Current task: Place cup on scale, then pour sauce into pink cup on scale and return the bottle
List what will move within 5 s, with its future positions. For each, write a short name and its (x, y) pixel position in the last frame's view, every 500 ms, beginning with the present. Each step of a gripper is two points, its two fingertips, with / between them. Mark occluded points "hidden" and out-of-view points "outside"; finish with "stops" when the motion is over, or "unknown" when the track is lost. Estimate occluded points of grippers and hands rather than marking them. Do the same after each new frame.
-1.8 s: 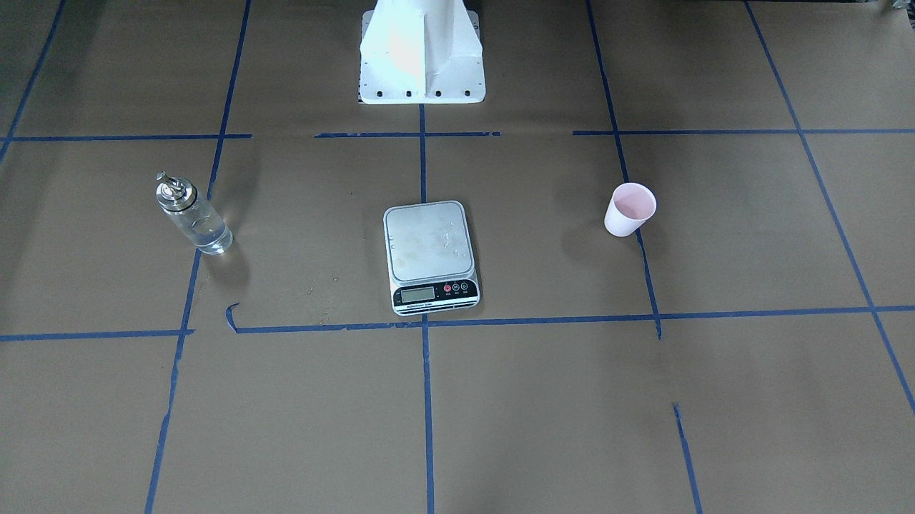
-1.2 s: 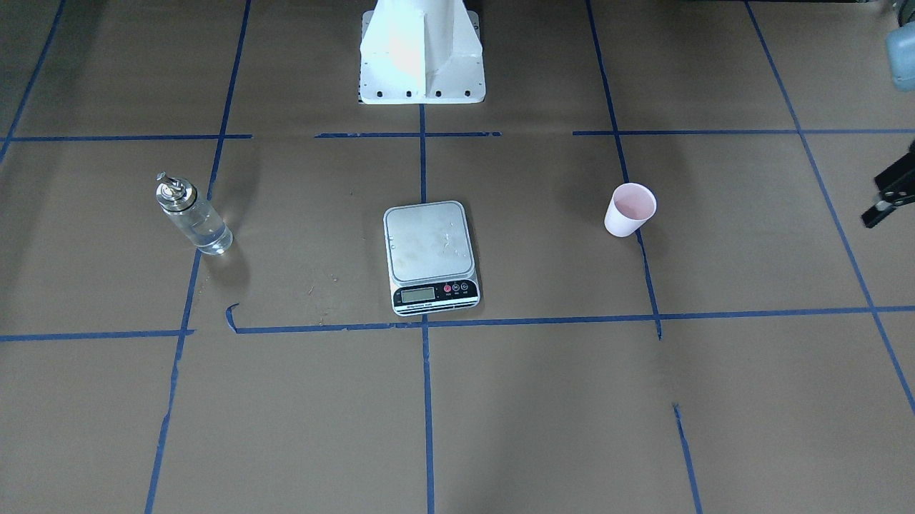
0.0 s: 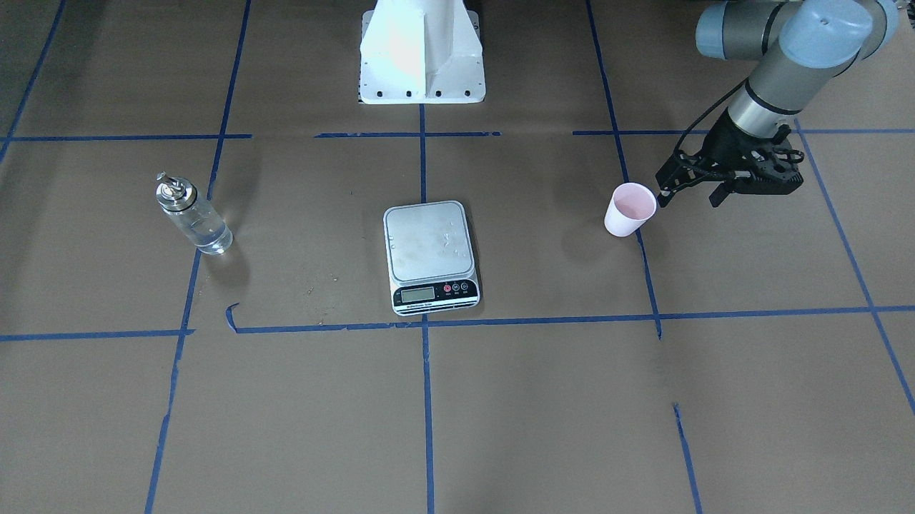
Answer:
pink cup: (629, 210) (629, 210) (629, 210) (629, 210) (583, 215) (513, 222) (453, 228) (443, 226) (433, 224) stops
robot's left gripper: (710, 205)/(661, 204) (684, 204)/(638, 207) (671, 206)/(627, 209) (660, 209)/(628, 211) (638, 204)/(637, 204) (583, 210)/(582, 210) (463, 218)/(462, 218) (446, 215)/(444, 216) (452, 198)/(424, 208) (512, 183)/(458, 197) (600, 192)/(542, 201)
robot's right gripper: outside outside outside outside outside outside outside outside outside outside (76, 128)/(15, 131)

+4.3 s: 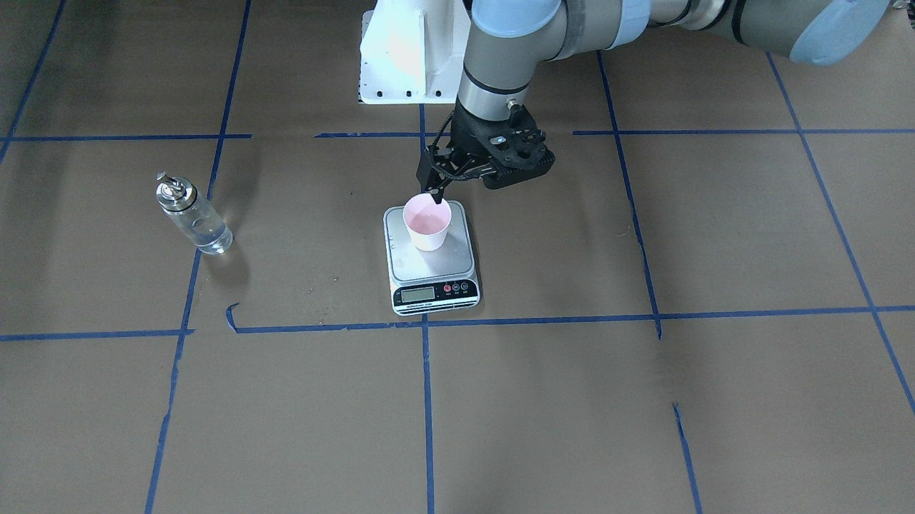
clear glass bottle with metal spout: (196, 217) (196, 217) (196, 217) (196, 217) (196, 217) (196, 217) (196, 217) (202, 218) (211, 221) (222, 222) (253, 218)
robot's left gripper: (487, 183)/(436, 198) (560, 188)/(505, 199) (681, 205)/(619, 210) (784, 221)/(716, 221) (850, 226)/(778, 217) (867, 231)/(794, 222) (868, 232)/(795, 223) (868, 232)/(795, 223) (869, 231)/(796, 222) (888, 230)/(813, 222) outside/(870, 219)
robot's right gripper: outside (0, 150)/outside (171, 126)/(113, 123) (209, 146)/(156, 147) (207, 185)/(153, 187) (224, 206)/(171, 208) (225, 220)/(171, 220) (231, 238)/(176, 239) (229, 243)/(189, 246) (252, 241)/(209, 248) (270, 243)/(226, 250)

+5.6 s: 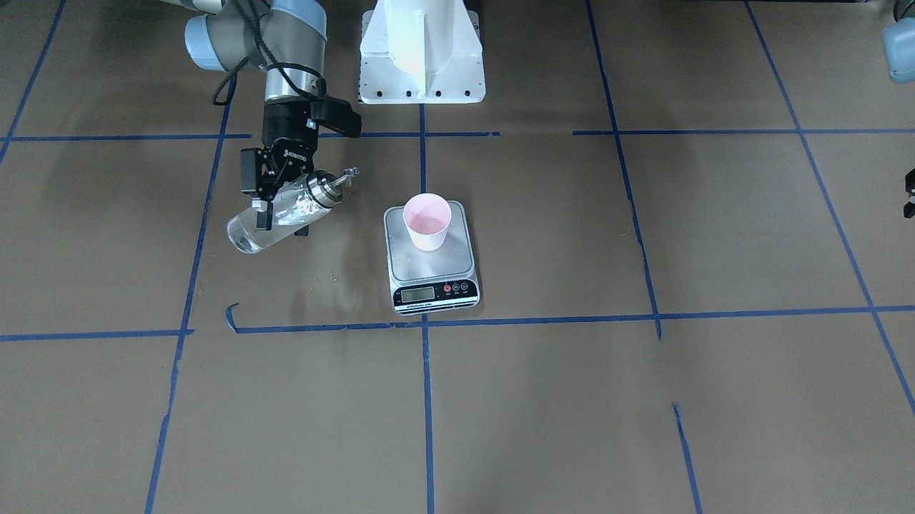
clear glass bottle with metal spout: (287, 213) (307, 199) (317, 202) (325, 207) (326, 213) (327, 218) (332, 219) (338, 214) (278, 212) (224, 215) (179, 226)
robot's right gripper: (299, 235)/(266, 230) (309, 222)/(295, 211) (319, 221)/(323, 205) (315, 230)/(324, 214) (315, 230)/(325, 215) (321, 239)/(318, 223) (342, 242)/(320, 230) (358, 237)/(320, 234) (314, 228)/(271, 230) (248, 241)/(208, 239) (203, 251)/(165, 247)

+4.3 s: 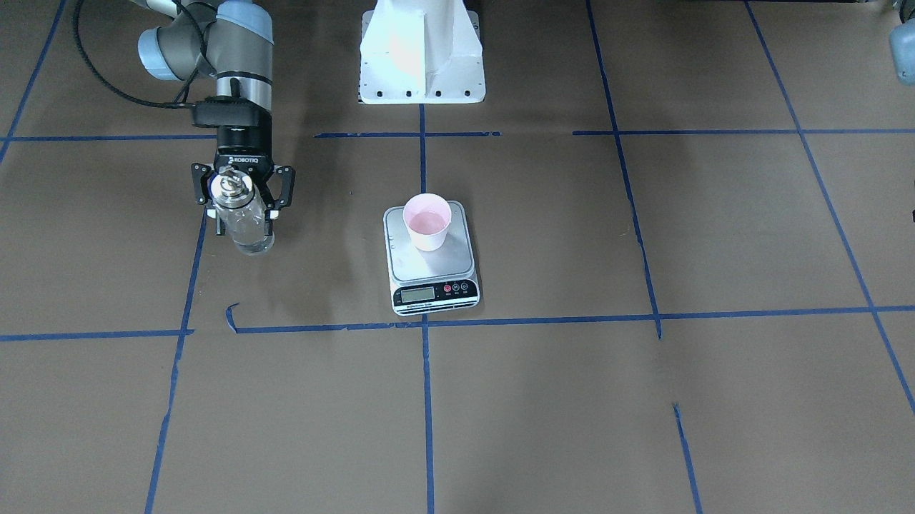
clear glass bottle with metal spout: (242, 211) (196, 222) (176, 229) (171, 236) (167, 242) (169, 243) (173, 243) stops
robot's right gripper: (266, 235)/(224, 235) (218, 248)/(180, 245) (190, 259)/(154, 253) (186, 264)/(150, 258) (185, 268)/(149, 261) (204, 259)/(162, 253) (213, 240)/(163, 234) (214, 185)/(163, 183) (186, 128)/(129, 123) (49, 162)/outside outside

